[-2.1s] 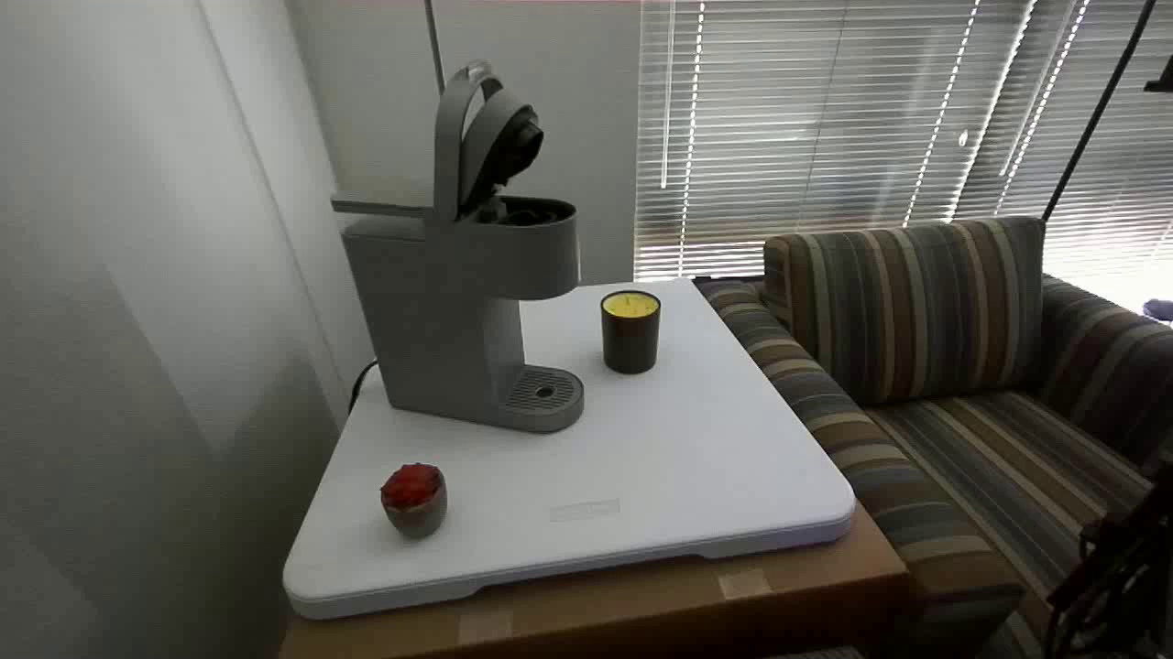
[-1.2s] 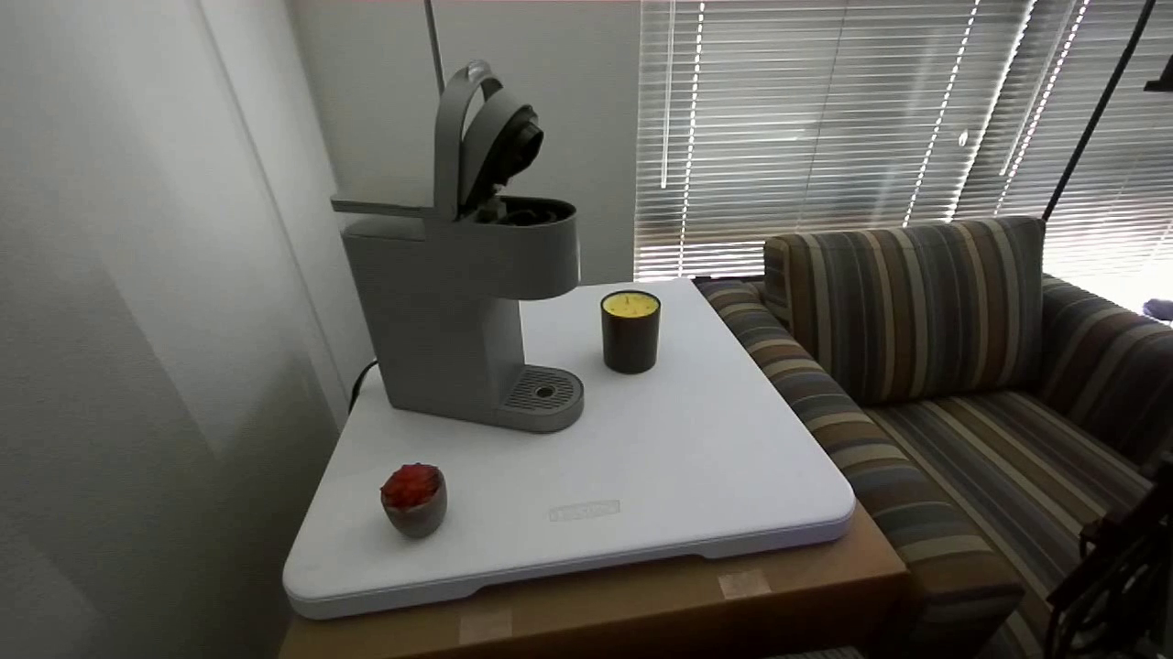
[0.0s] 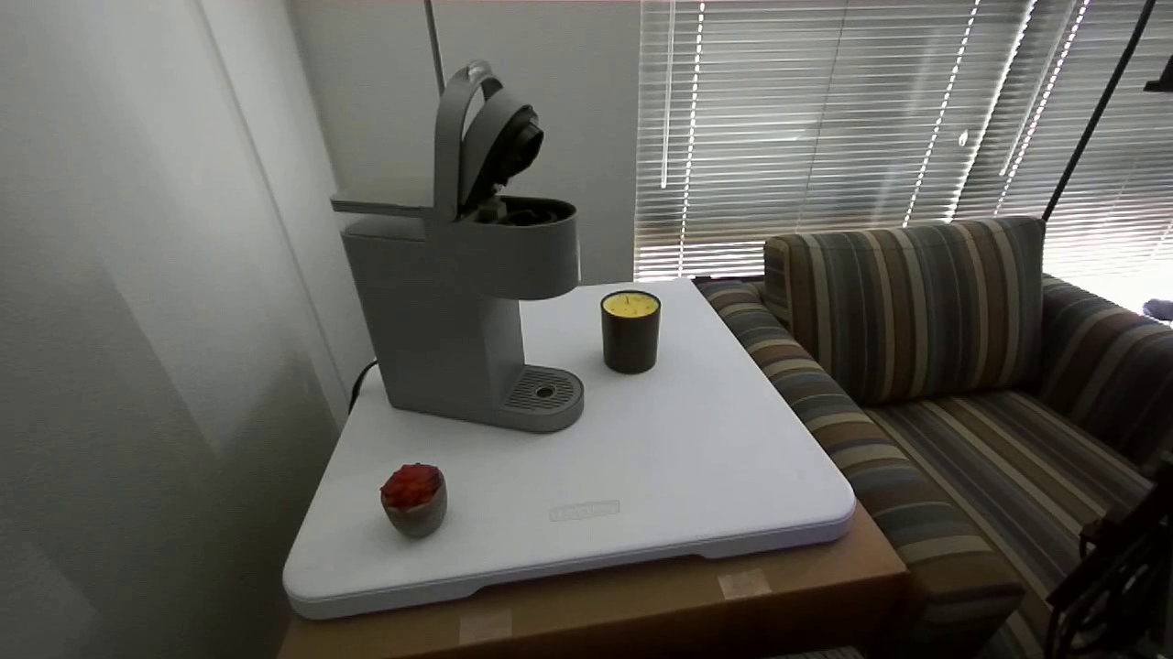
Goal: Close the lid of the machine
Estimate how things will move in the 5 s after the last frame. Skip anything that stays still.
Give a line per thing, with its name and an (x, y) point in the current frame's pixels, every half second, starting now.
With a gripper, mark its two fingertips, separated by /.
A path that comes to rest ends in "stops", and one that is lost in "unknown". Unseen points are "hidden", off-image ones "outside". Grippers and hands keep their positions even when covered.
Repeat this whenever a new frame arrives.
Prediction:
black robot gripper: outside outside outside outside (453, 0)/(489, 7) (444, 13)/(472, 19) (431, 35)/(442, 38) (446, 51)/(453, 53) (458, 73)/(466, 73) (474, 79)/(481, 79) (497, 93)/(504, 93)

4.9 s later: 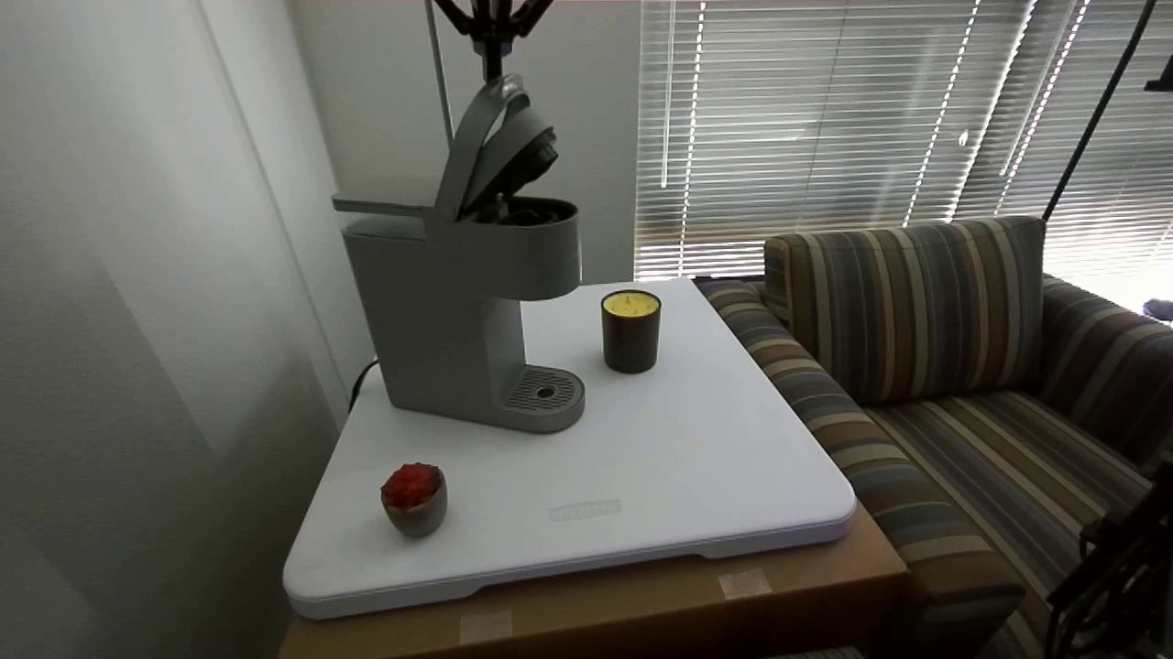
gray coffee machine: (460, 282) (462, 285) (467, 293) (482, 298) stops
gray coffee machine lid: (495, 152) (503, 167) (519, 187) (539, 194) stops
black robot gripper: (489, 86)/(497, 86) (517, 112)/(524, 112) (550, 145)/(557, 143) (579, 155)/(589, 154) (583, 152)/(592, 150) (594, 130)/(604, 128) (605, 107)/(616, 106) (615, 99)/(626, 98) (607, 134)/(616, 132) (599, 149)/(607, 149) (602, 155)/(609, 155)

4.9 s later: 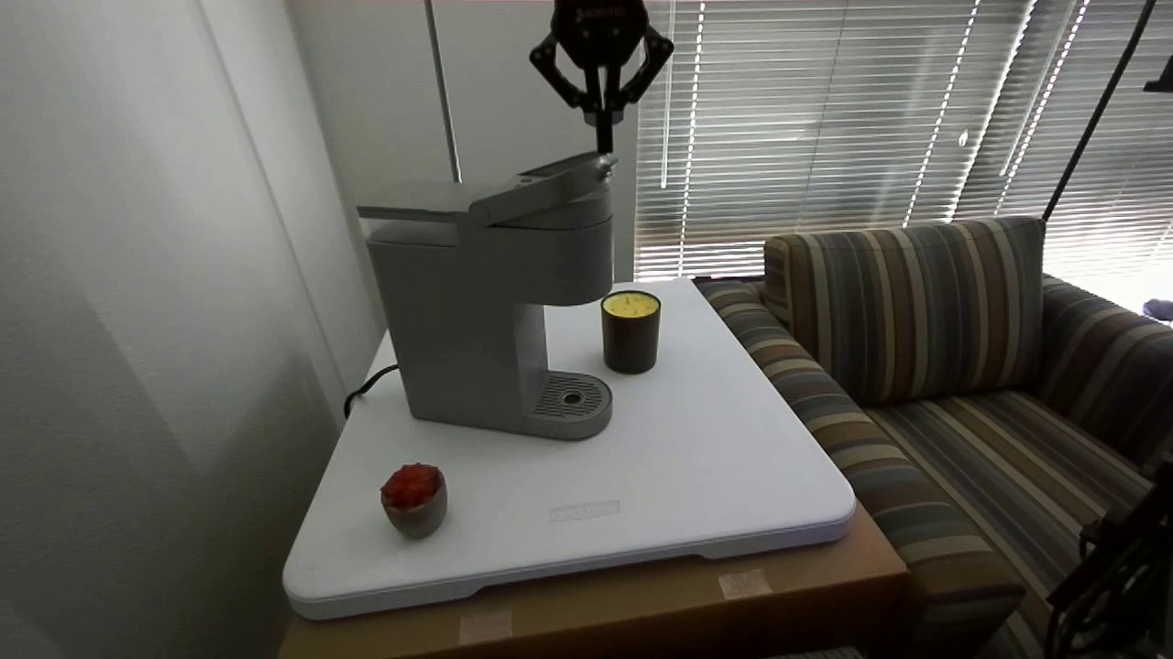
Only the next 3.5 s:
black robot gripper: (601, 154)/(609, 154) (603, 157)/(610, 157) (618, 187)/(626, 187) (635, 219)/(643, 219) (651, 238)/(661, 238) (671, 169)/(681, 169) (684, 113)/(693, 113) (649, 96)/(713, 95)

